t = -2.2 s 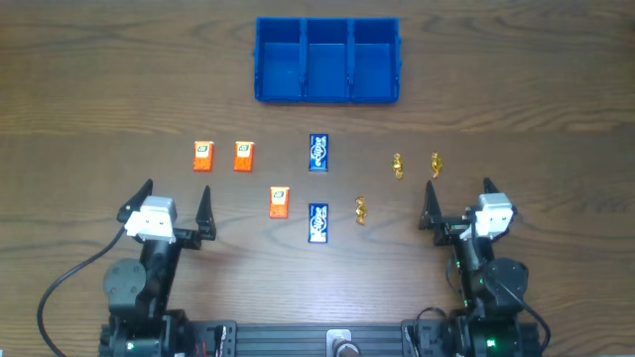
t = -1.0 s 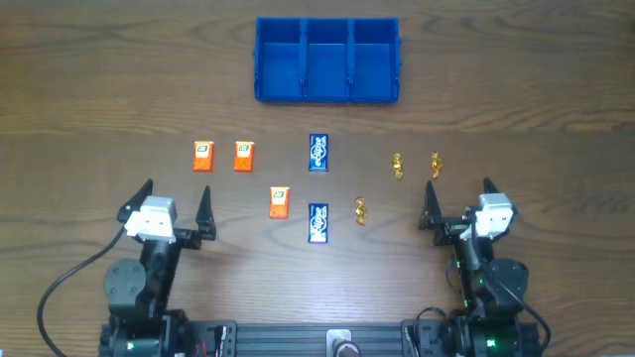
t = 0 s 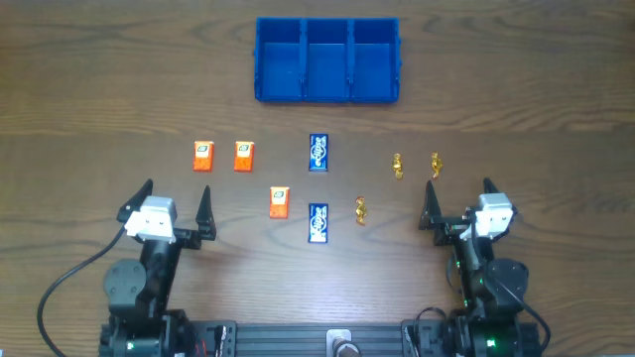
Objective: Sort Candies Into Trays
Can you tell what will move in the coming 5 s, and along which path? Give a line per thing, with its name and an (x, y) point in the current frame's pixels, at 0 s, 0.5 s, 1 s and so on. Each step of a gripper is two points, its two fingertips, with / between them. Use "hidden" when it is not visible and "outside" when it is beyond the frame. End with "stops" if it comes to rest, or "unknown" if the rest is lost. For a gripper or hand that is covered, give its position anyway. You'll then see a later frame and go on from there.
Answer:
robot's left gripper: (159, 174)/(213, 185) (159, 174)/(213, 185) (147, 165)/(203, 174) (167, 128)/(215, 132) (189, 145)/(229, 150) (187, 142)/(227, 148) (193, 145)/(223, 150) (196, 144)/(220, 148) (202, 146)/(215, 148) (212, 110)/(228, 112) (277, 21)/(294, 24)

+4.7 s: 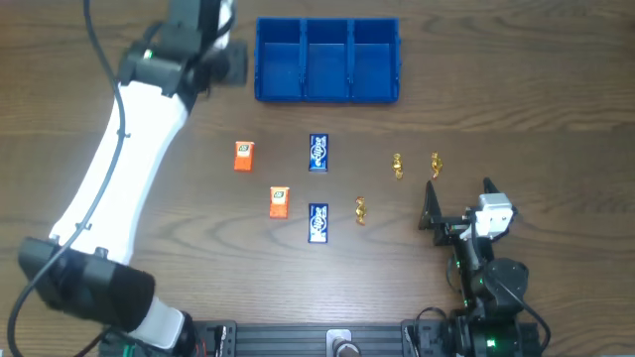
robot's left gripper: (230, 40)/(248, 43) (283, 45)/(298, 47) (277, 36)/(297, 37) (254, 46)/(292, 49) (230, 155)/(263, 157) (235, 150)/(266, 151) (247, 151)/(261, 152) (257, 101)/(273, 101) (278, 33)/(294, 33) (270, 47)/(296, 46) (280, 63)/(318, 66)

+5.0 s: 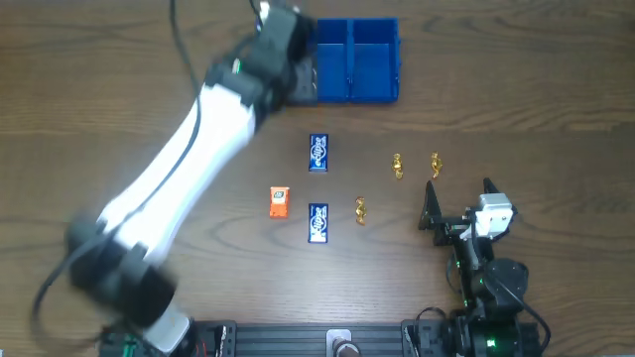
orange Tic Tac box: (279, 202) hidden hidden hidden hidden hidden hidden hidden hidden (290, 82) (290, 82)
robot's left gripper: (280, 63)/(318, 66) (273, 199)/(313, 203) (268, 206)/(305, 206) (275, 207)/(298, 206) (282, 203)/(296, 203) (292, 96)/(310, 96) (271, 49)/(287, 48) (278, 54)/(294, 53) (264, 46)/(310, 46) (228, 28)/(293, 31) (118, 132)/(185, 137)

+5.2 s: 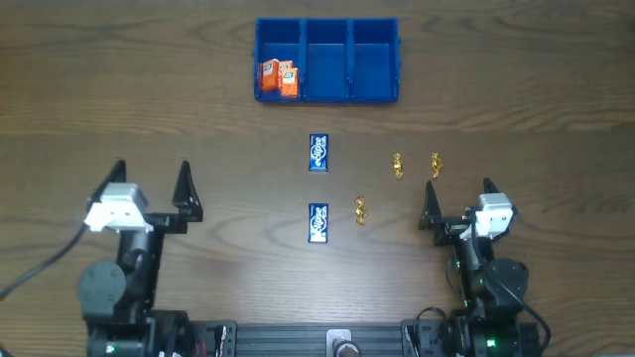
robot's left gripper: (129, 152)/(191, 159) (162, 175)/(214, 184) stops
robot's right gripper: (432, 180)/(485, 178) (432, 180)/(485, 178) (432, 180)/(485, 178) (429, 180)/(482, 176) (363, 176)/(392, 151) (300, 187)/(342, 180) (294, 224)/(339, 222) (298, 225)/(334, 224) (307, 225)/(321, 225) (306, 175)/(322, 174) (321, 47)/(338, 48)

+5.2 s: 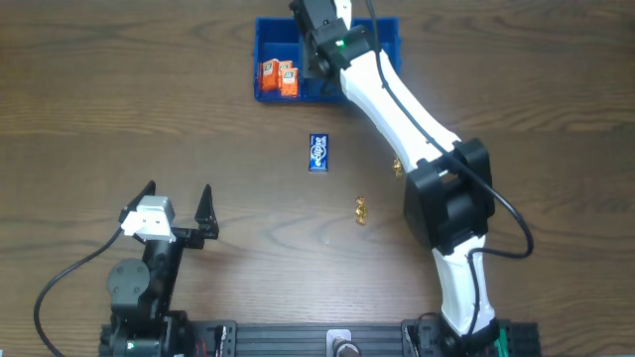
blue Eclipse pack: (319, 153) (319, 153) (319, 153) (319, 153) (319, 153) (317, 153) (316, 153) hidden hidden (331, 68) hidden
robot's right gripper: (322, 52)/(338, 53) (320, 39)/(336, 40) (313, 49)/(345, 49) (297, 114)/(331, 112) (300, 150)/(330, 150) (309, 155)/(322, 156) (312, 150)/(326, 150) (327, 23)/(344, 25) (321, 42)/(336, 42) (312, 42)/(343, 43) (316, 66)/(358, 65)

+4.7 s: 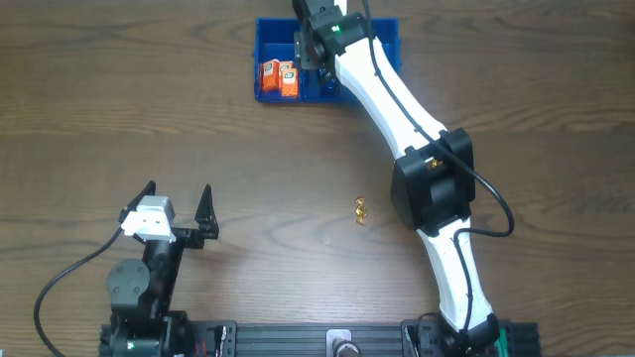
robot's right gripper: (310, 46)/(348, 47) (317, 79)/(365, 74) (330, 180)/(372, 177) (341, 206)/(379, 206) (341, 205)/(372, 205) (346, 205)/(371, 205) (354, 206)/(368, 206) (359, 205)/(365, 205) (384, 37)/(391, 38) (373, 46)/(379, 47) (360, 43)/(390, 44)

